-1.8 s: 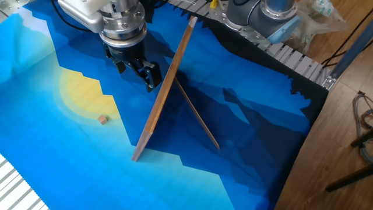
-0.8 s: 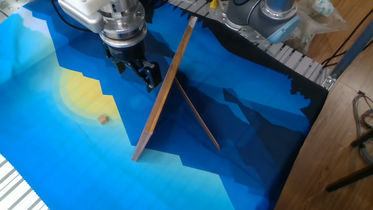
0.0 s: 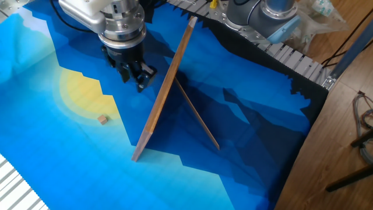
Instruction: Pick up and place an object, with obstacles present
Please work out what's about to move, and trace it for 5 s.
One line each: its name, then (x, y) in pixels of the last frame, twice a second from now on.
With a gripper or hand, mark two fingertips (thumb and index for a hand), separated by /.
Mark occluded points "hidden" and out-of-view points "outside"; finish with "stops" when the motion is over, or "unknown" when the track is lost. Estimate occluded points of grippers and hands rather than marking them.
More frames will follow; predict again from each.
gripper: (135, 83)/(134, 83) (132, 85)/(132, 84) (130, 85)/(130, 84) (134, 86)/(133, 86) (139, 79)/(139, 79) (121, 83)/(120, 82) (98, 93)/(97, 93) (98, 110)/(95, 108) (103, 119)/(90, 113) (107, 122)/(89, 115) (107, 122)/(89, 116)

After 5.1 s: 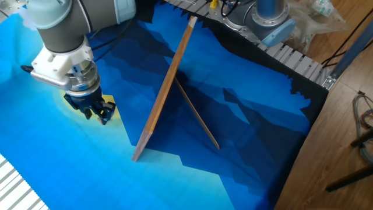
small wooden cube: (103, 120) (103, 120) (101, 118) (98, 114) (96, 106) (103, 88) (113, 88) (116, 95) (124, 75) (148, 69) (172, 81)
gripper: (107, 122)/(89, 116) (107, 122)/(89, 116) (108, 122)/(94, 117) (102, 117)/(102, 117) (99, 109)/(98, 109) (104, 88)/(104, 87) (116, 83)/(116, 82) (118, 93)/(118, 93) (124, 77)/(123, 77) (144, 57)/(144, 57) (178, 71)/(177, 71)

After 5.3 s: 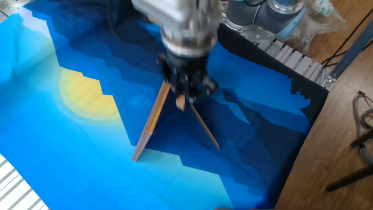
small wooden cube: (182, 102) (180, 124) (178, 141) (182, 142) (197, 160) (214, 184) hidden hidden hidden hidden hidden
human hand: outside outside outside outside outside outside outside (223, 202)/(213, 196) (219, 209)/(211, 207) (220, 209)/(212, 208) outside
gripper: (185, 98)/(185, 98) (182, 126)/(181, 125) (185, 141)/(175, 134) (194, 144)/(175, 133) (199, 142)/(175, 128) (199, 141)/(175, 128) (193, 137)/(175, 127) (186, 117)/(169, 107) (171, 90)/(157, 83) (137, 67)/(127, 62) (115, 61)/(108, 57)

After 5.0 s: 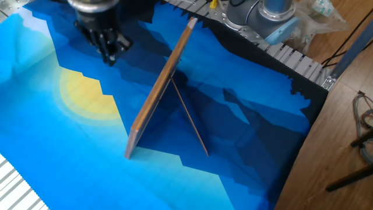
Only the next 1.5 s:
gripper: (115, 61)/(108, 57) (106, 75)/(105, 74) (105, 84)/(104, 84) (103, 85)/(103, 85)

